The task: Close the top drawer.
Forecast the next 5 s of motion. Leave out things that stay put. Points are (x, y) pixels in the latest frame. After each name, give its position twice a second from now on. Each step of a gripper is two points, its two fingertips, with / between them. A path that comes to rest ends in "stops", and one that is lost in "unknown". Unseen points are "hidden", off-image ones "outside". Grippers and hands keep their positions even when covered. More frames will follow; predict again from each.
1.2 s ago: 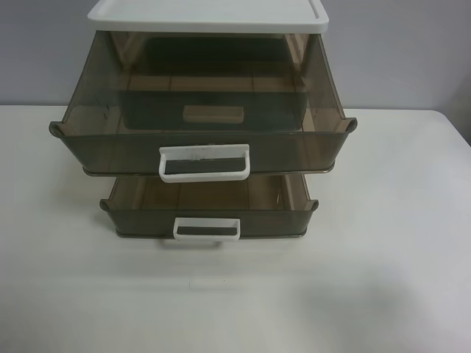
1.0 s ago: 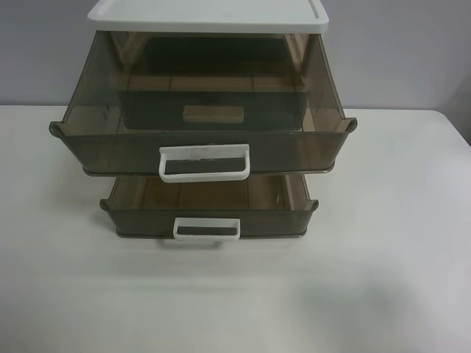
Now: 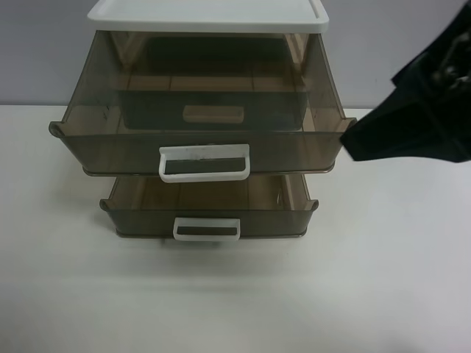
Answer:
translucent brown drawer with white handle: (204, 104) (204, 104) (204, 104) (204, 103) (204, 103) (204, 102) (204, 102) (206, 87) (208, 65) (209, 58) (209, 58)
black robot gripper: (343, 140)/(353, 158) (232, 277)/(241, 279) (187, 321)/(190, 312) (165, 286)/(170, 277) (158, 267)/(162, 258) (161, 270)/(165, 261) (156, 283)/(160, 274) (166, 247)/(170, 240) (187, 175)/(191, 170) (188, 136)/(192, 132) (191, 117)/(198, 116)

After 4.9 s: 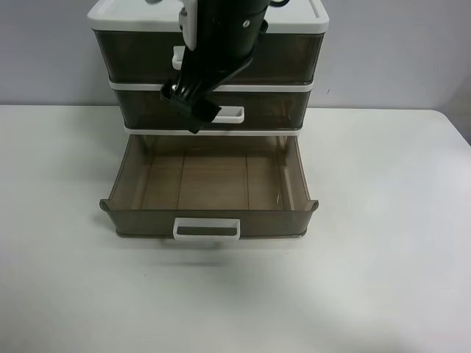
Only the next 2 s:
black robot gripper: (191, 132)/(195, 129) (272, 108)/(285, 119) outside outside outside

